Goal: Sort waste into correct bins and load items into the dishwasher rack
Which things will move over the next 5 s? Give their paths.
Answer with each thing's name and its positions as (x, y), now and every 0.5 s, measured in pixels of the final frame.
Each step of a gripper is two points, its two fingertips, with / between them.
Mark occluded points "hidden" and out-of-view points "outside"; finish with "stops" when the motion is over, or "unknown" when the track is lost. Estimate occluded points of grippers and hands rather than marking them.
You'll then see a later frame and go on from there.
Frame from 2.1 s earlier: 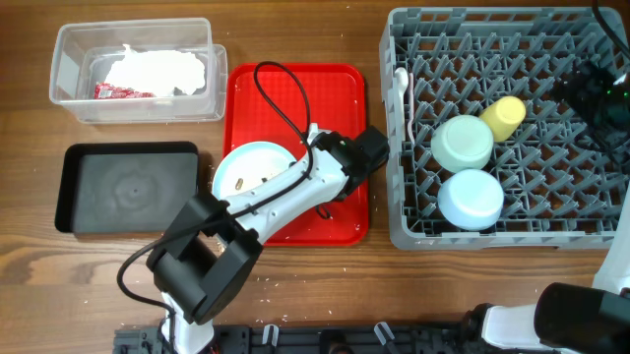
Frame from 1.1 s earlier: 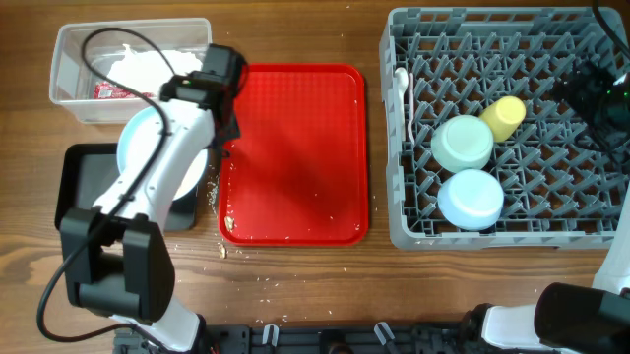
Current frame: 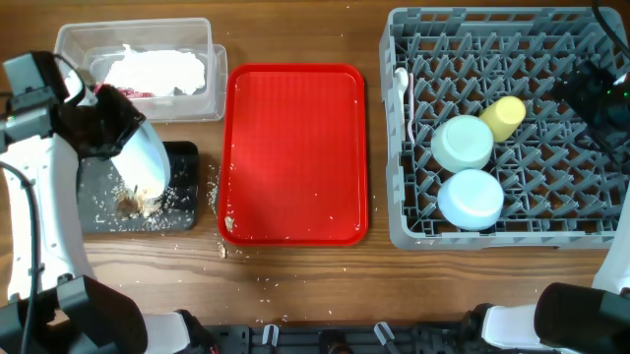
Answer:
light blue plate: (138, 154) (131, 158) (132, 159) (118, 163) (112, 164) (123, 175) (161, 166) (247, 160) (276, 175) stops
robot's left gripper: (143, 118)/(143, 118) (122, 123)/(122, 123) (124, 122)/(124, 122) (104, 132)/(104, 132) (91, 142)/(91, 142) (98, 153)/(98, 153) (153, 154)/(153, 154) (281, 138)/(281, 138) (303, 158)/(331, 151) (160, 159)/(198, 120) (115, 194)/(144, 146)
robot's right gripper: (562, 95)/(606, 137) (562, 95)/(606, 137) (562, 95)/(606, 137) (562, 95)/(606, 137) (562, 95)/(606, 137) (562, 94)/(606, 137) (562, 94)/(606, 137) (562, 94)/(606, 137) (562, 94)/(606, 137) (562, 94)/(606, 137) (526, 75)/(557, 121)

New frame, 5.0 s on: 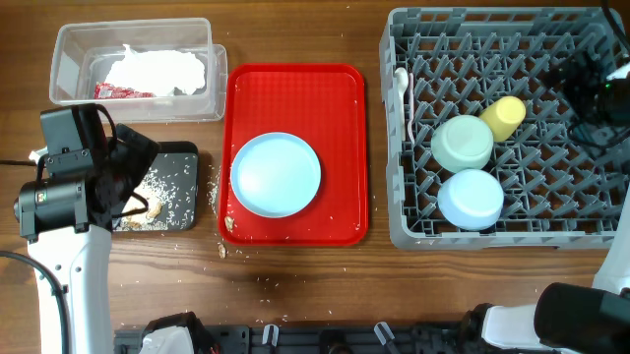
light blue plate: (276, 175) (276, 175) (276, 175) (276, 175) (279, 173) (362, 101) (432, 44) (443, 31) (436, 24) (434, 17) (452, 17)
robot's right gripper: (538, 79)/(569, 126) (343, 110)/(392, 109) (281, 156)/(328, 147) (299, 168)/(327, 164) (314, 172)/(315, 172) (398, 94)/(398, 94) (506, 49)/(507, 49) (470, 54)/(470, 54) (466, 57)/(467, 57) (401, 60)/(430, 62) (405, 49)/(459, 62)

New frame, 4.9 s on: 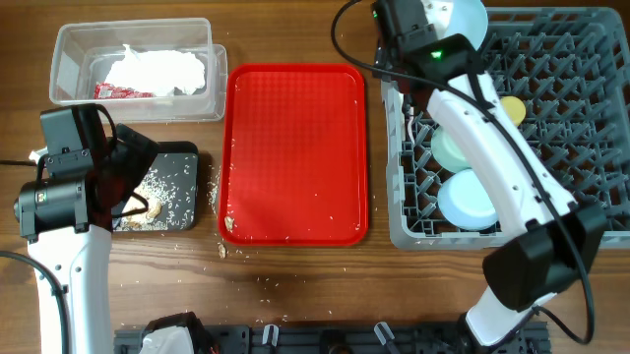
light blue plate: (454, 15) (439, 33) (438, 33) (438, 32) (471, 26) (474, 28) (446, 40) (445, 47) stops
robot's right gripper: (399, 53)/(453, 62) (461, 23)/(499, 53) (445, 45)/(462, 64) (454, 49)/(455, 50) (515, 37)/(517, 39) (472, 46)/(476, 46) (472, 49)/(476, 49) (453, 69)/(491, 78) (465, 133)/(505, 149) (440, 193)/(492, 212) (437, 174)/(488, 193)

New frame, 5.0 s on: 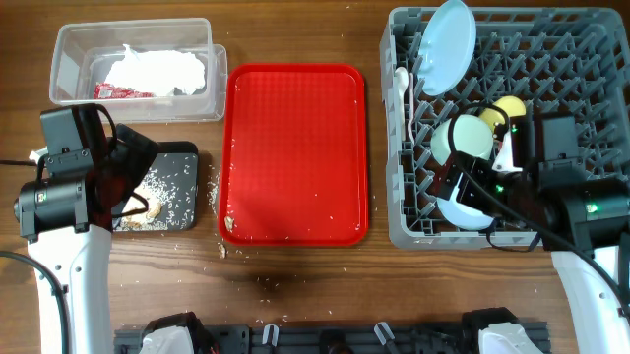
robot's left gripper: (115, 194)/(144, 146) (115, 194)/(144, 146) (115, 194)/(144, 146) (115, 194)/(144, 146) (115, 194)/(144, 146) (115, 194)/(144, 146) (115, 194)/(144, 146) (115, 194)/(144, 146) (115, 196)/(144, 147) (126, 205)/(157, 162) (155, 192)/(195, 174)
robot's right gripper: (437, 174)/(488, 193) (406, 173)/(447, 168) (402, 197)/(440, 180) (422, 192)/(464, 180) (439, 187)/(493, 175) (449, 182)/(502, 177) stops

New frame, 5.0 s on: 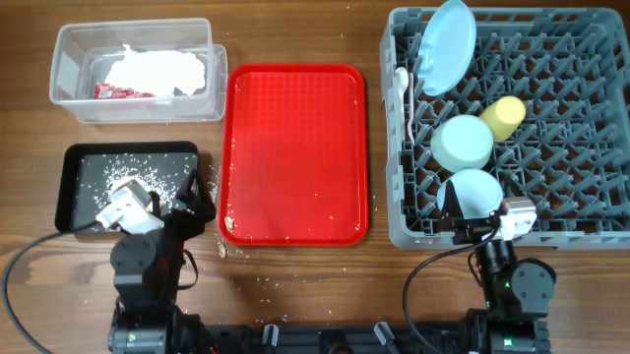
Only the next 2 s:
robot's left gripper: (155, 192)/(195, 174) (145, 190)/(193, 180) (151, 180)/(198, 175) (165, 192)/(210, 184) (166, 191)/(210, 185)

